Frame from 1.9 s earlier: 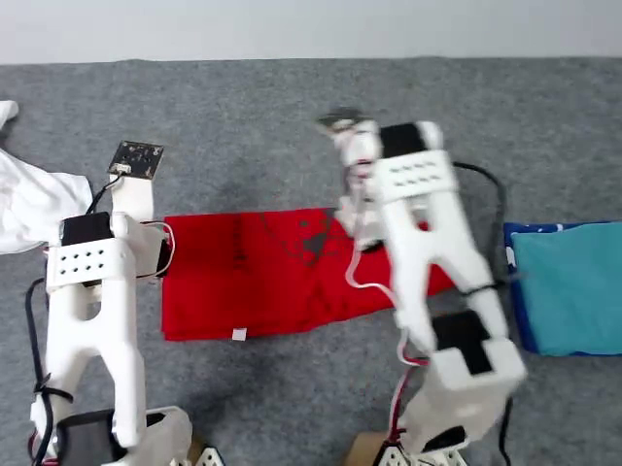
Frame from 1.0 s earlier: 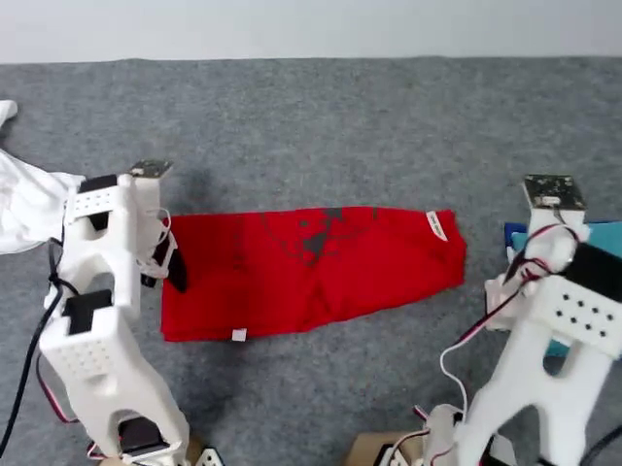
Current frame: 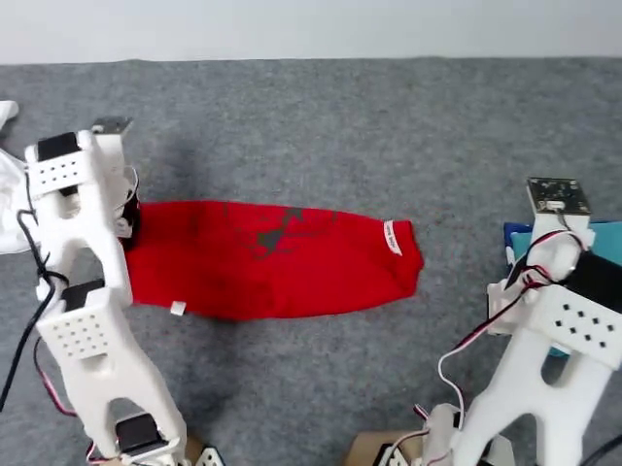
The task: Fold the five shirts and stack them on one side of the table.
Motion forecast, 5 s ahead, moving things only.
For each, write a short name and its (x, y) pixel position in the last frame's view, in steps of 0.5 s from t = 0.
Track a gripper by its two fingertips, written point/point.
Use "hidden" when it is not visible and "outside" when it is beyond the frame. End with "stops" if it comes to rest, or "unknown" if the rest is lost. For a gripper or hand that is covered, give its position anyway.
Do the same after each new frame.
red shirt: (260, 259) (289, 259) (317, 258) (340, 258) stops
left gripper: (128, 248)/(122, 248) (216, 242)/(210, 240) (303, 236)/(298, 233) (378, 234)/(372, 229) (399, 248)/(388, 236) (391, 245)/(374, 231) (262, 177)/(244, 172) (164, 206)/(146, 205) (159, 269)/(141, 270) (160, 301)/(144, 299) (160, 301)/(144, 299)
right gripper: (510, 329)/(520, 329) (541, 361)/(550, 362) (573, 392)/(580, 395) (598, 418)/(604, 422) (598, 419)/(604, 423) (587, 413)/(594, 417) (536, 383)/(544, 387) (466, 292)/(476, 294) (389, 262)/(408, 264) (354, 229)/(378, 230) (348, 239)/(368, 240)

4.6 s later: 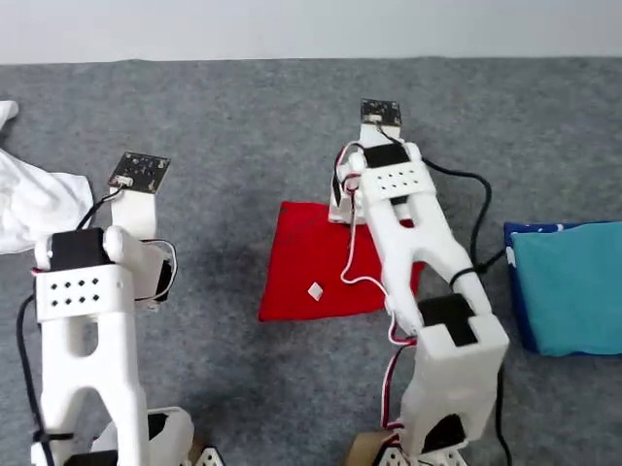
left gripper: (160, 301)/(144, 299) (160, 301)/(144, 299) (160, 301)/(144, 299) (160, 301)/(144, 299) (160, 301)/(144, 299) (155, 301)/(139, 299) (135, 298)/(118, 298) stops
right gripper: (350, 227)/(375, 228) (348, 242)/(366, 243) (346, 259)/(359, 259) (368, 265)/(379, 263) (396, 260)/(407, 258) (395, 253)/(408, 251) (395, 233)/(413, 227) (393, 224)/(414, 219) (395, 223)/(417, 219) (398, 230)/(415, 225) (401, 224)/(413, 220)

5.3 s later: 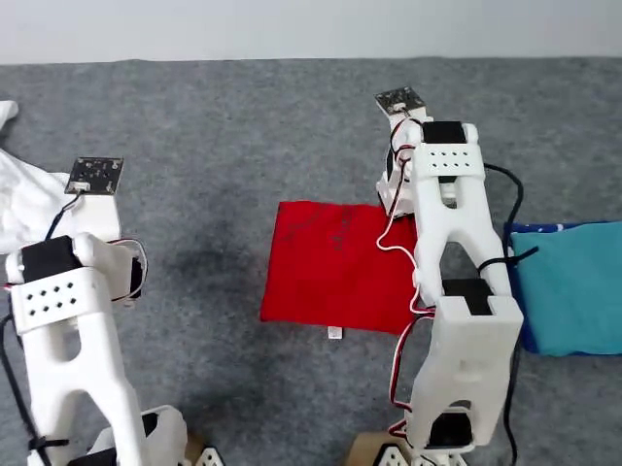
red shirt: (343, 265) (348, 249) (349, 255) (349, 255) (349, 255) (349, 255) (348, 250) (346, 242) (344, 233) (343, 213) (339, 203)
right gripper: (405, 216)/(412, 214) (406, 192)/(413, 190) (401, 191)/(416, 187) (372, 216)/(389, 210) (376, 224)/(391, 219) (380, 233)/(393, 227) (385, 233)/(396, 227) (391, 225)/(400, 220) (397, 218)/(405, 214) (397, 197)/(404, 192) (391, 179)/(402, 174)

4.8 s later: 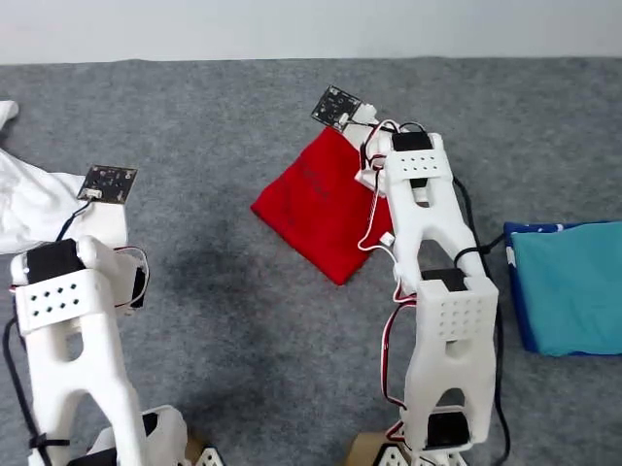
red shirt: (339, 203) (339, 203) (339, 203) (339, 203) (339, 203) (340, 201) (339, 194) (380, 168) (457, 146) (521, 163) (570, 211)
right gripper: (392, 187)/(398, 182) (391, 166)/(407, 163) (375, 179)/(398, 186) (349, 194)/(373, 205) (342, 194)/(366, 207) (347, 193)/(363, 202) (357, 190)/(364, 195) (402, 161)/(409, 166) (480, 135)/(486, 140) (554, 147)/(560, 152) (614, 188)/(620, 194)

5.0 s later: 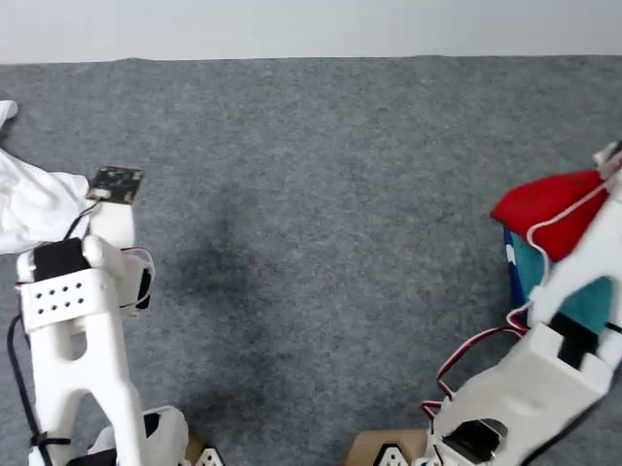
red shirt: (570, 211) (568, 247) (573, 266) (577, 284) (580, 298) stops
left gripper: (143, 310)/(126, 308) (155, 310)/(139, 306) stops
right gripper: (614, 188)/(620, 194) (610, 216)/(616, 221) (616, 249)/(620, 255) (616, 263)/(620, 270) (611, 275)/(619, 282) (596, 285)/(610, 298) (610, 276)/(620, 289) (600, 269)/(612, 282) (570, 260)/(583, 272) (572, 240)/(584, 251) (563, 219)/(576, 229)

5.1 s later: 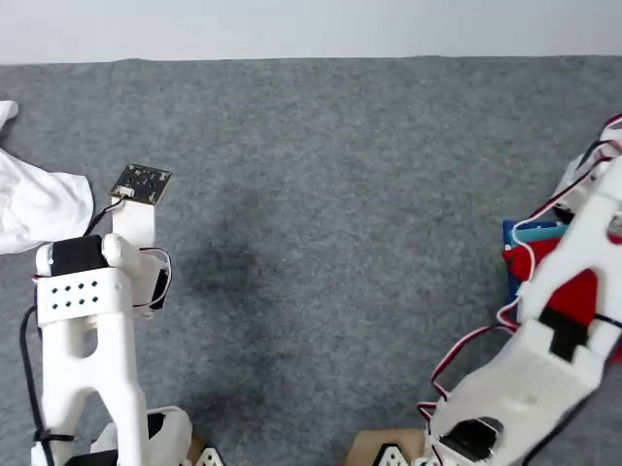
white shirt: (31, 199) (31, 199) (31, 199) (31, 199) (31, 199) (31, 199) (31, 198) (33, 185) (51, 172) (97, 180) (156, 194)
left gripper: (155, 310)/(139, 306) (127, 283)/(106, 279) (98, 256)/(74, 253) (70, 229)/(41, 226) (73, 231)/(44, 228) (73, 233)/(48, 227) (69, 232)/(56, 228) (78, 210)/(71, 209) (115, 167)/(108, 167) (168, 155)/(160, 155) (223, 187)/(216, 184)
right gripper: (561, 215)/(573, 224) (529, 260)/(542, 268) (498, 306)/(511, 311) (466, 351)/(479, 354) (444, 346)/(457, 347) (430, 347)/(442, 346) (428, 350)/(440, 349) stops

